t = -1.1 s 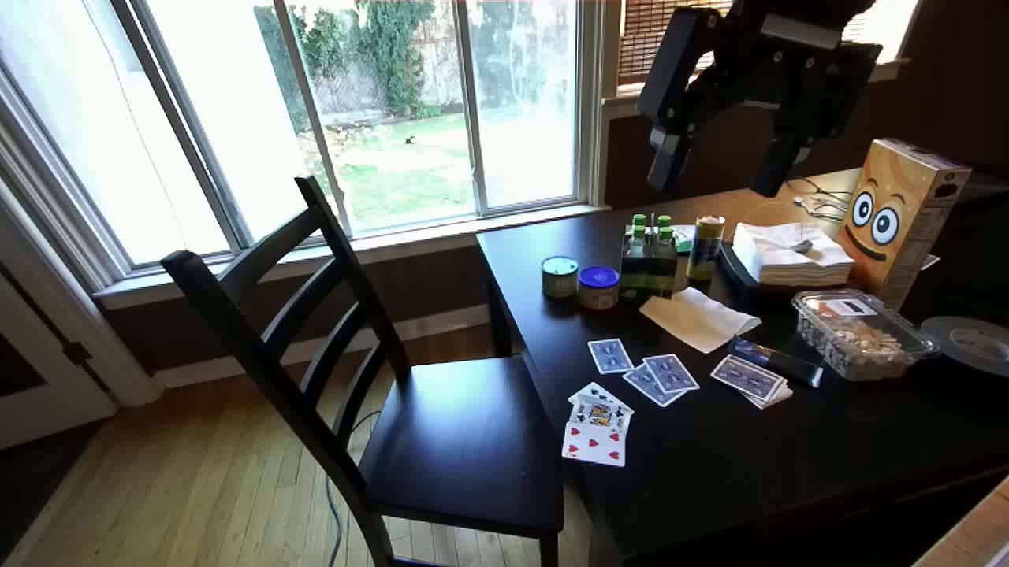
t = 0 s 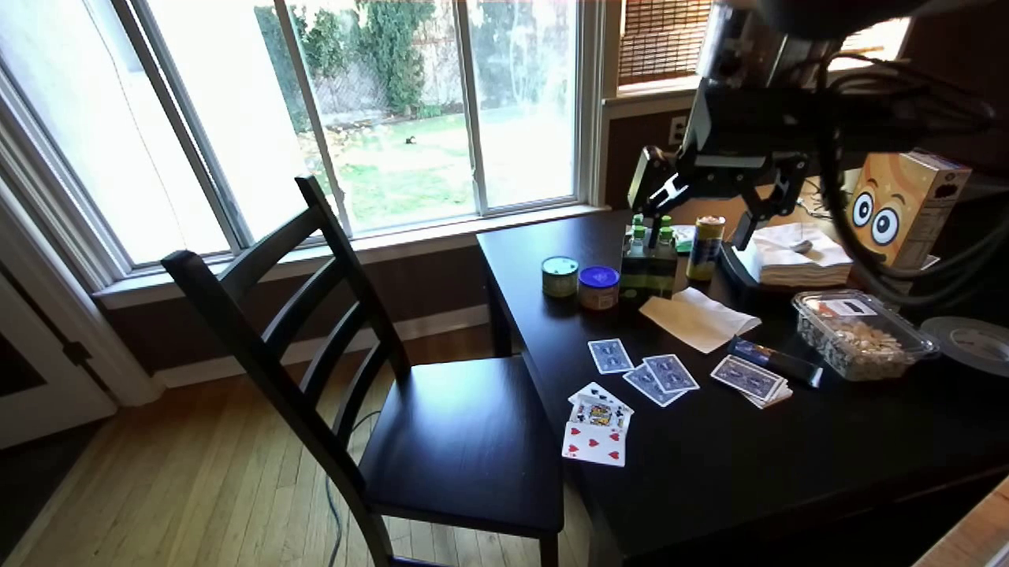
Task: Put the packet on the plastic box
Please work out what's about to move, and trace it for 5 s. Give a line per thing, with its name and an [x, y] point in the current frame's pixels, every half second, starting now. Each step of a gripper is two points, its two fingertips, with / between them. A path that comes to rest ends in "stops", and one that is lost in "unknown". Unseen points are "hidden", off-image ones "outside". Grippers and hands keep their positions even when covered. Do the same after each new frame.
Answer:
dark blue snack packet: [777, 362] [777, 362] [777, 362] [777, 362] [777, 362] [777, 362] [777, 362] [777, 362] [780, 364] [782, 350] [778, 316]
gripper: [735, 243]/[653, 242] [758, 284]/[687, 280] [801, 289]/[732, 287] [792, 326]/[728, 323] [793, 319]/[730, 317] [781, 330]/[723, 331] [771, 342]/[719, 341] [756, 348]/[722, 347] [744, 346]/[733, 346] [739, 338]/[739, 338] [761, 292]/[761, 292]

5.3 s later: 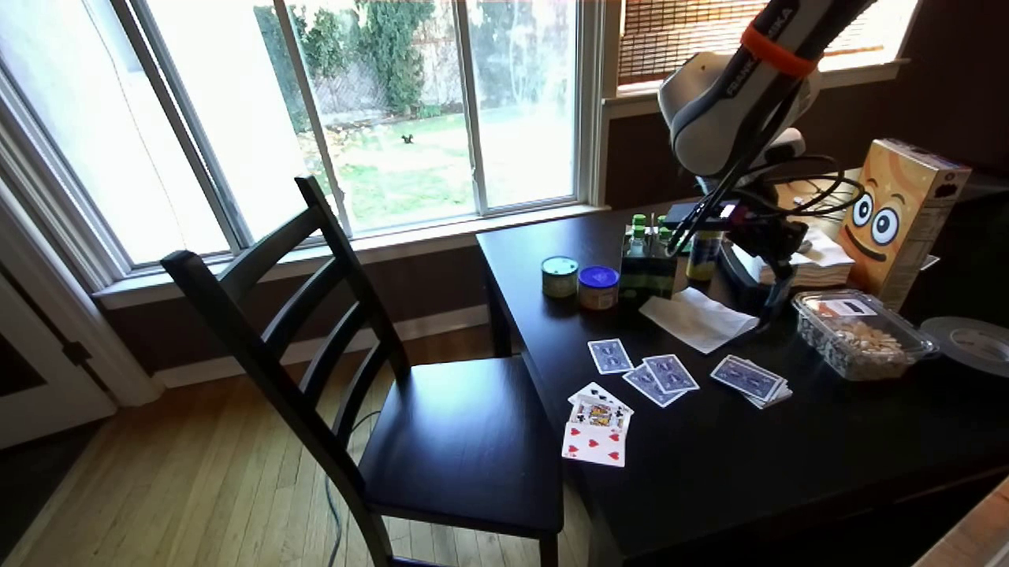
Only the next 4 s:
dark blue snack packet: [776, 298] [820, 281] [872, 290] [876, 302] [881, 313] [883, 323] stops
gripper: [785, 274]/[785, 274] [832, 259]/[832, 259] [879, 260]/[879, 260] [900, 274]/[900, 274] [883, 284]/[883, 284] [862, 290]/[861, 289] [828, 272]/[818, 262] [827, 238]/[785, 222] [838, 215]/[788, 198]

